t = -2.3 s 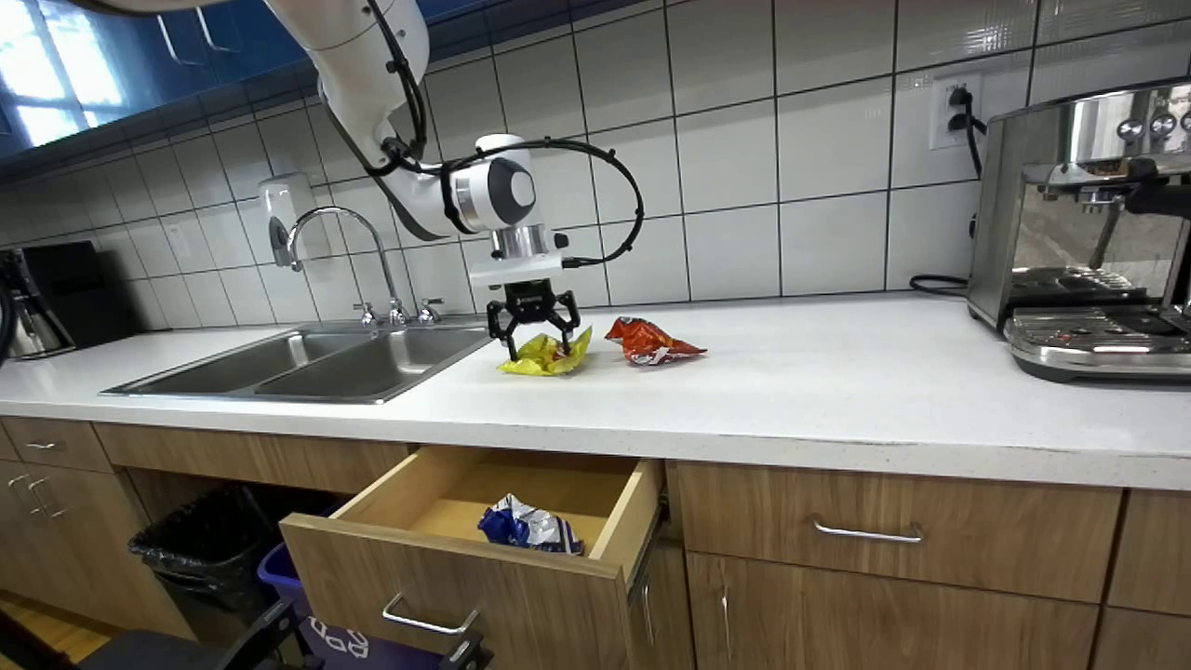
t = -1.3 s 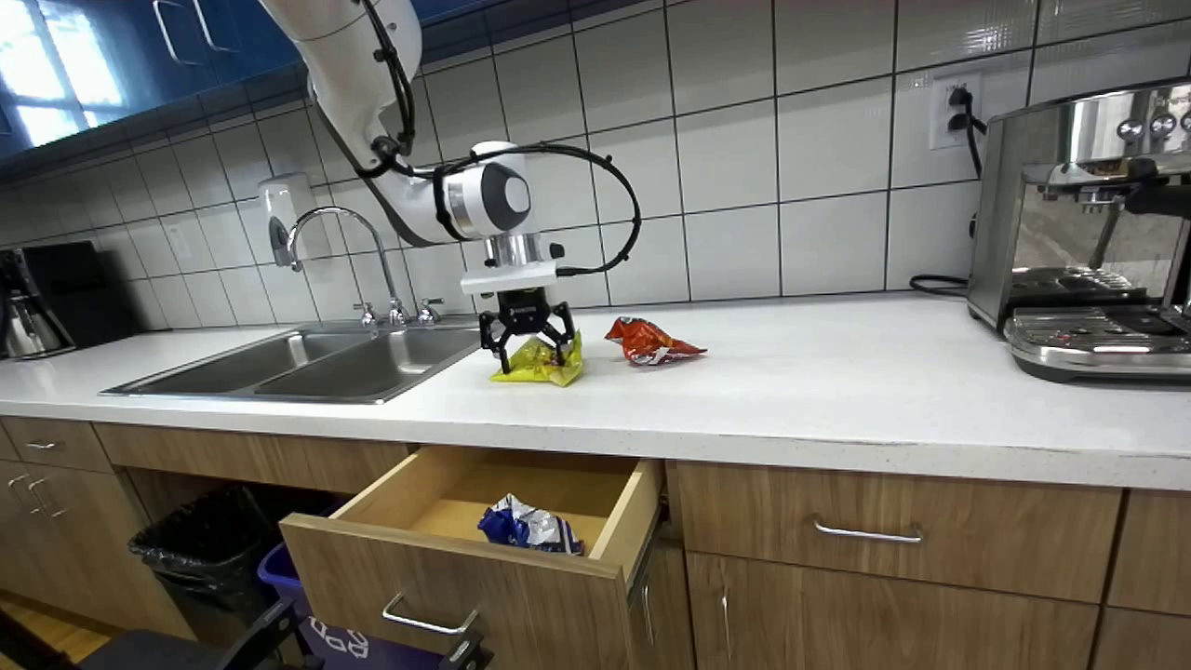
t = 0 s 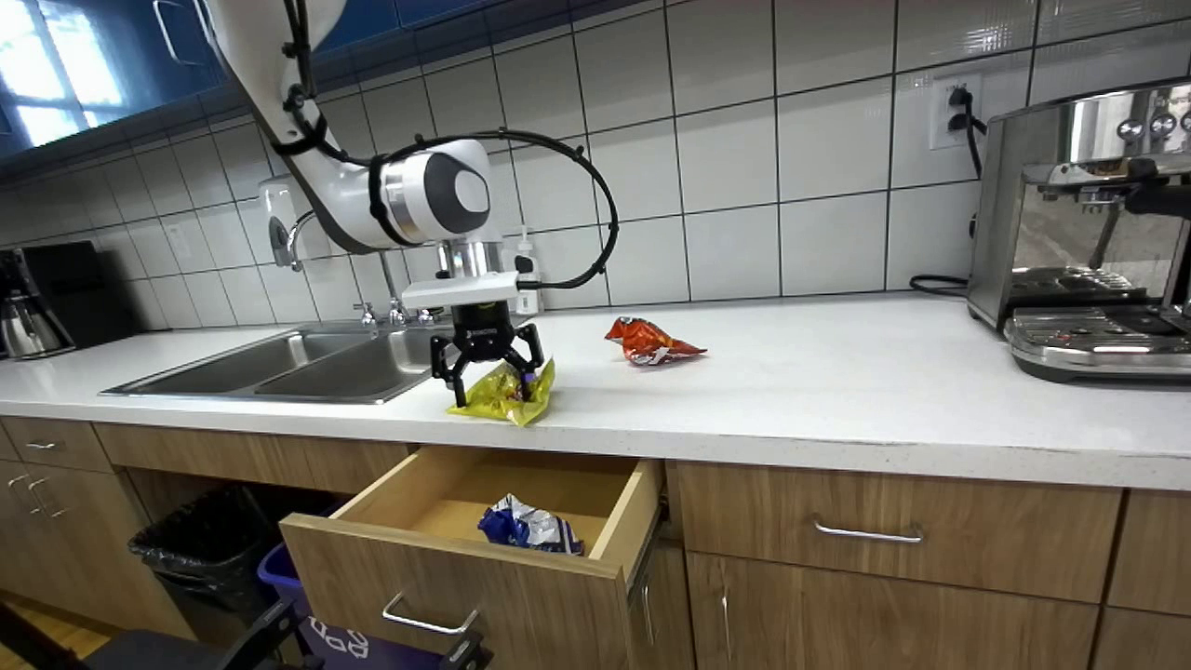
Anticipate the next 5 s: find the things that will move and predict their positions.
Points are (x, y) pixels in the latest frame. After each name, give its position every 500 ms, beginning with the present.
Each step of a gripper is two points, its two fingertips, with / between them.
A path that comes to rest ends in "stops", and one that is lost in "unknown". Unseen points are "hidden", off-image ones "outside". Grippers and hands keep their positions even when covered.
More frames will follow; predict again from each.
yellow chip bag: (504, 395) (501, 404) (502, 402) (502, 402) (502, 402) (502, 402) (501, 403) (497, 408) (493, 413) (482, 430) (461, 464)
gripper: (525, 399)/(465, 407) (508, 412)/(443, 420) (495, 420)/(426, 429) (495, 398)/(428, 408) (504, 380)/(441, 390) (519, 373)/(460, 383) (526, 381)/(469, 390) (526, 386)/(469, 394) (520, 394)/(461, 402) (506, 404)/(445, 413) (479, 420)/(413, 430)

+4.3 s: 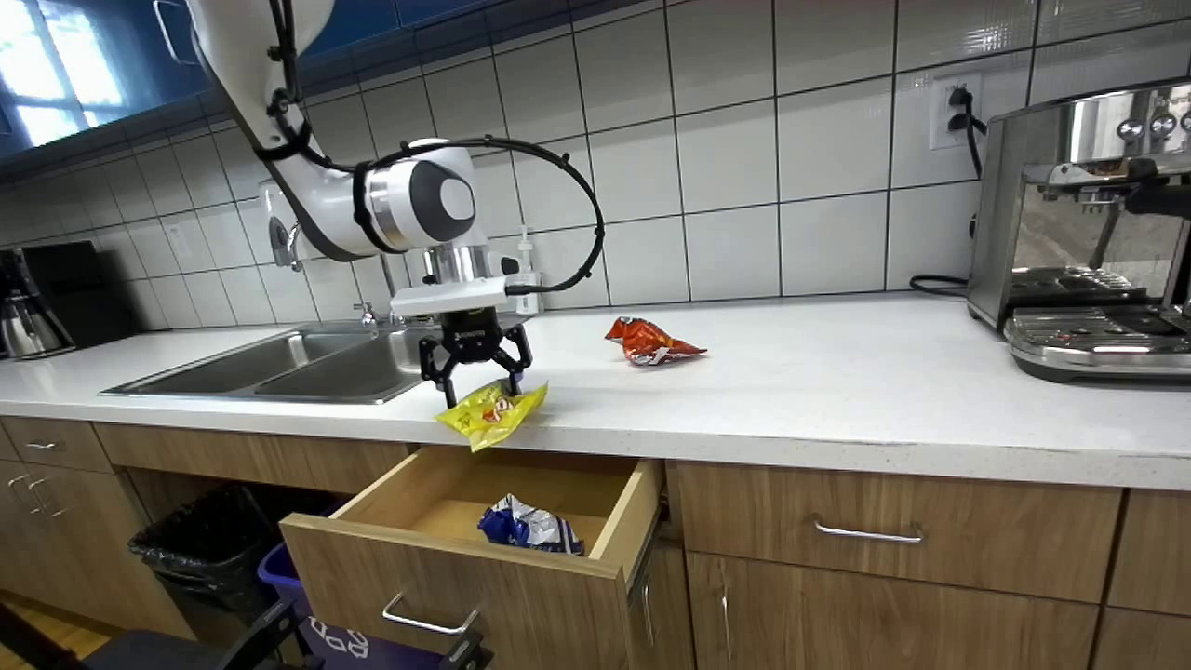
yellow chip bag: (491, 415) (471, 448) (450, 481) (434, 508) stops
gripper: (514, 398)/(455, 407) (493, 412)/(430, 421) (466, 424)/(398, 435) (461, 418)/(391, 429) (470, 409)/(401, 421) (488, 392)/(421, 403) (511, 365)/(447, 377) (541, 344)/(481, 356) (566, 327)/(510, 338) (591, 316)/(538, 327) (620, 303)/(569, 315)

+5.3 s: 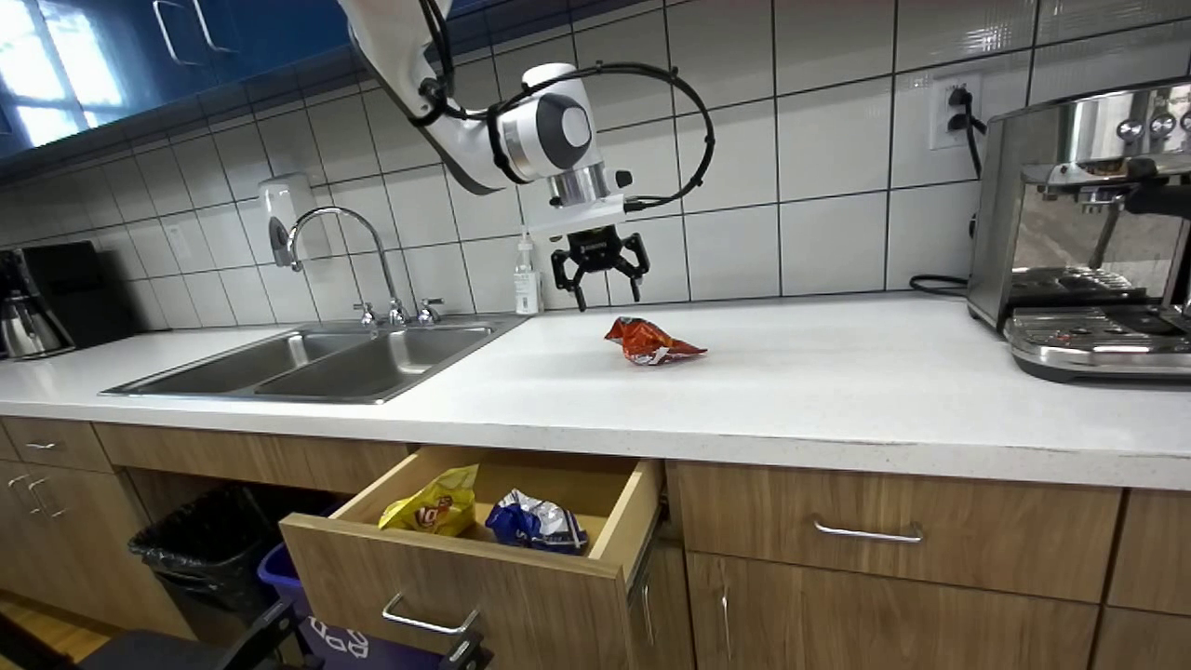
red chip bag: (651, 342) (651, 342) (651, 342) (651, 342) (651, 342) (646, 344) (641, 345) (633, 348) (614, 357) (597, 367) (586, 376)
gripper: (636, 300)/(586, 311) (655, 299)/(605, 307) (673, 308)/(624, 315) (683, 318)/(635, 324) (684, 326)/(635, 329) (680, 331)/(632, 333) (672, 340)/(624, 341) (659, 345)/(610, 344) (643, 354)/(592, 353) (627, 363)/(574, 361) (614, 370)/(560, 368)

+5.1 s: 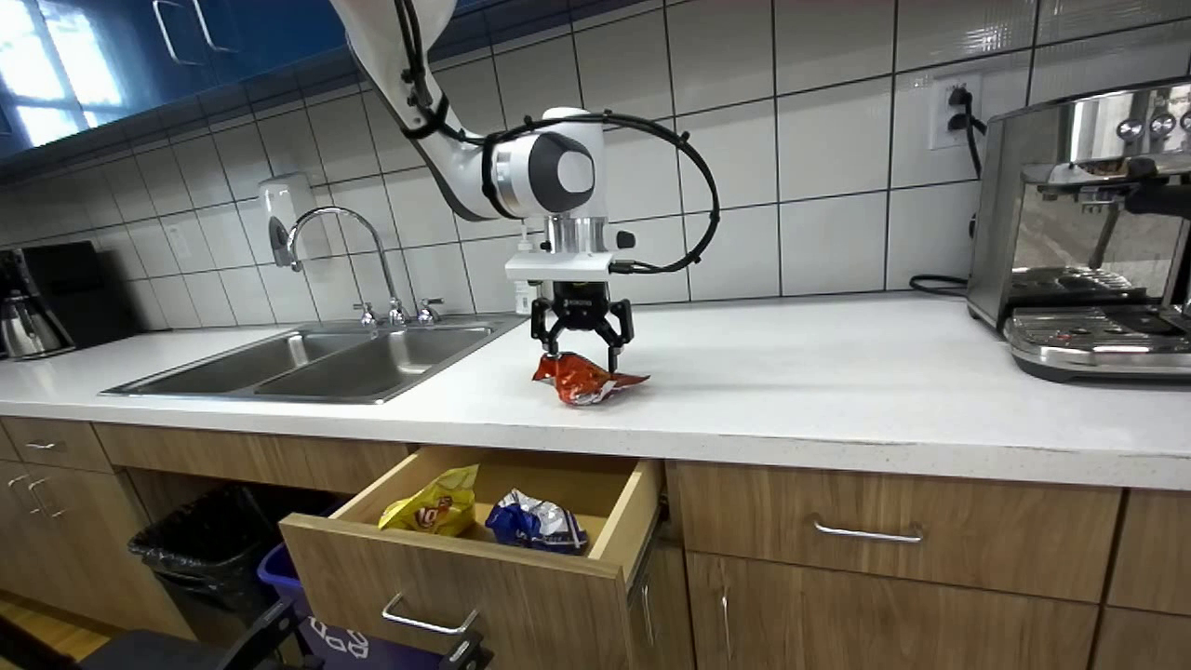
yellow chip bag: (434, 508) (434, 508) (434, 508) (434, 509) (429, 512) (412, 515) stops
red chip bag: (584, 378) (566, 387) (543, 398) (517, 416) (497, 439) (485, 481) (484, 484) (484, 484) (483, 487) stops
gripper: (612, 371)/(557, 369) (592, 380)/(535, 378) (568, 393)/(508, 391) (540, 407)/(479, 406) (514, 420)/(451, 419) (495, 438)/(428, 437) (486, 447)/(417, 445) (495, 452)/(427, 449) (510, 463)/(445, 459) (521, 475)/(459, 471) (521, 486)/(458, 482)

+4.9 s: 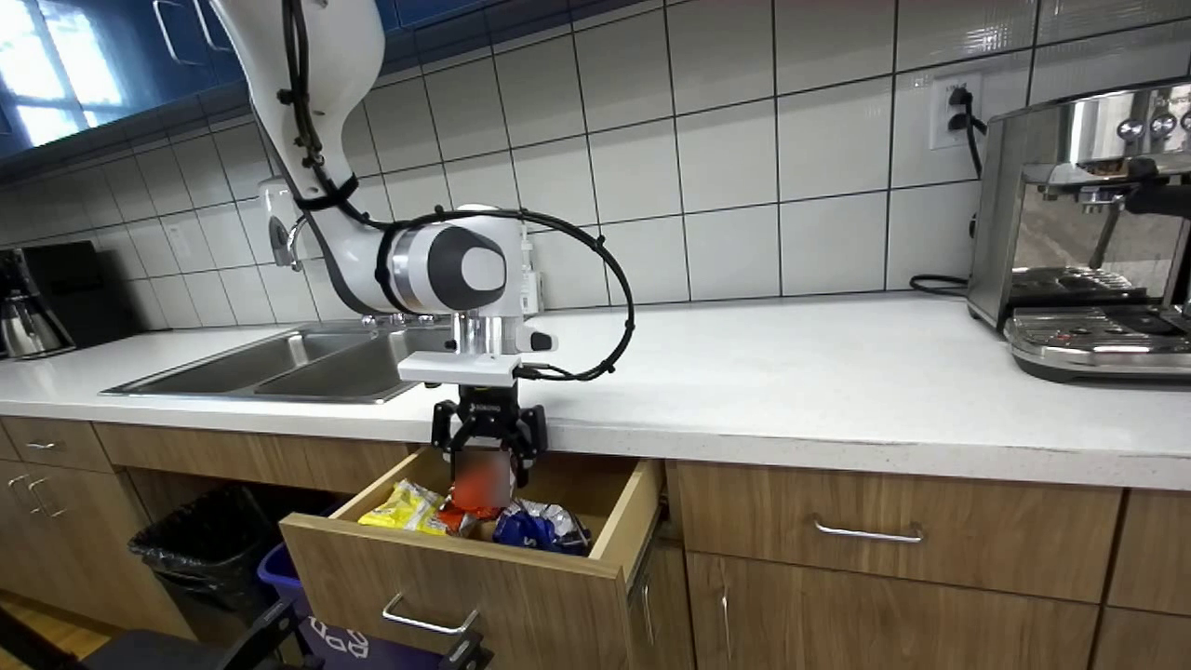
red chip bag: (478, 493) (477, 499) (484, 508) (488, 514) (492, 515) (502, 513) stops
gripper: (521, 486)/(459, 481) (515, 501)/(451, 496) (511, 524)/(443, 518) (508, 507)/(440, 502) (494, 497)/(425, 493) (474, 504)/(400, 500) (447, 526)/(369, 521) (427, 552)/(344, 547) (423, 561)/(339, 556) (433, 565)/(349, 562) (454, 561)/(373, 564)

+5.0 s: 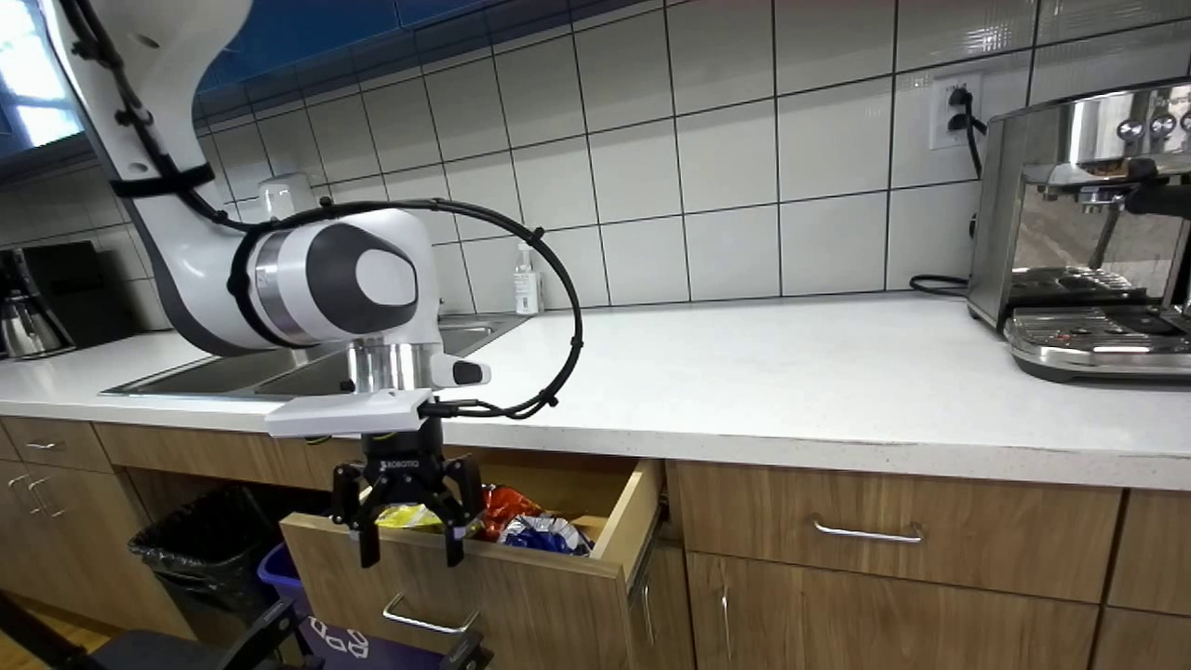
yellow chip bag: (424, 521) (430, 516) (437, 509) (449, 498) (463, 487) (474, 478) (480, 473) hidden hidden hidden hidden
red chip bag: (504, 512) (509, 508) (515, 502) (525, 493) (535, 483) (542, 475) (545, 471) hidden hidden hidden hidden
blue and white chip bag: (545, 538) (550, 531) (555, 523) (562, 510) (570, 496) (576, 485) (579, 478) hidden hidden hidden hidden
wooden drawer: (478, 549) (483, 547) (488, 544) (495, 538) (504, 529) (511, 522) (518, 516) (523, 511) (527, 508) stops
gripper: (454, 561)/(373, 564) (461, 560)/(384, 563) (475, 550)/(402, 551) (487, 537)/(417, 538) (503, 522)/(436, 524) (516, 512)/(451, 514) (525, 502)/(463, 504) (533, 494)/(472, 496) (541, 486)/(482, 488) (543, 485)/(485, 487) (534, 483)/(475, 484)

